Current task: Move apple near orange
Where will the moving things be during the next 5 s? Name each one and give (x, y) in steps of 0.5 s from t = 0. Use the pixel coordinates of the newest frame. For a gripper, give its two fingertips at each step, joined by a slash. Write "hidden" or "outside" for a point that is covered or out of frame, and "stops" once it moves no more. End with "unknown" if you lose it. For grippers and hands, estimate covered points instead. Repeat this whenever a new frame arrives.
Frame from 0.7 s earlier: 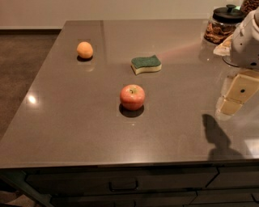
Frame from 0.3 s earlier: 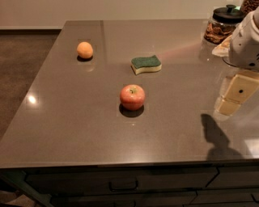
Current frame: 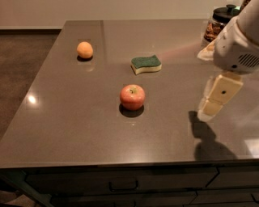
red apple: (132, 97) (132, 97) (132, 97) (132, 97) (132, 97) (130, 95) (124, 89) (117, 83) (112, 78) (109, 74) (108, 68)
robot gripper: (203, 118)/(199, 56) (179, 119)/(178, 60) (161, 119)/(162, 65) (146, 121)/(150, 71) (135, 121)/(139, 76) (126, 116)/(131, 78) (119, 106)/(123, 74) (111, 96)/(115, 71) (105, 89)/(110, 67) (100, 84)/(107, 64) (99, 77)/(107, 58)

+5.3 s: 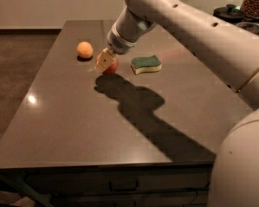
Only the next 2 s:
red apple: (107, 63) (103, 59) (99, 58) (96, 57) (96, 57)
robot gripper: (98, 71)/(106, 54) (94, 65)/(103, 50) (90, 64)/(99, 49) (87, 63)/(96, 49) (87, 63)/(96, 49)

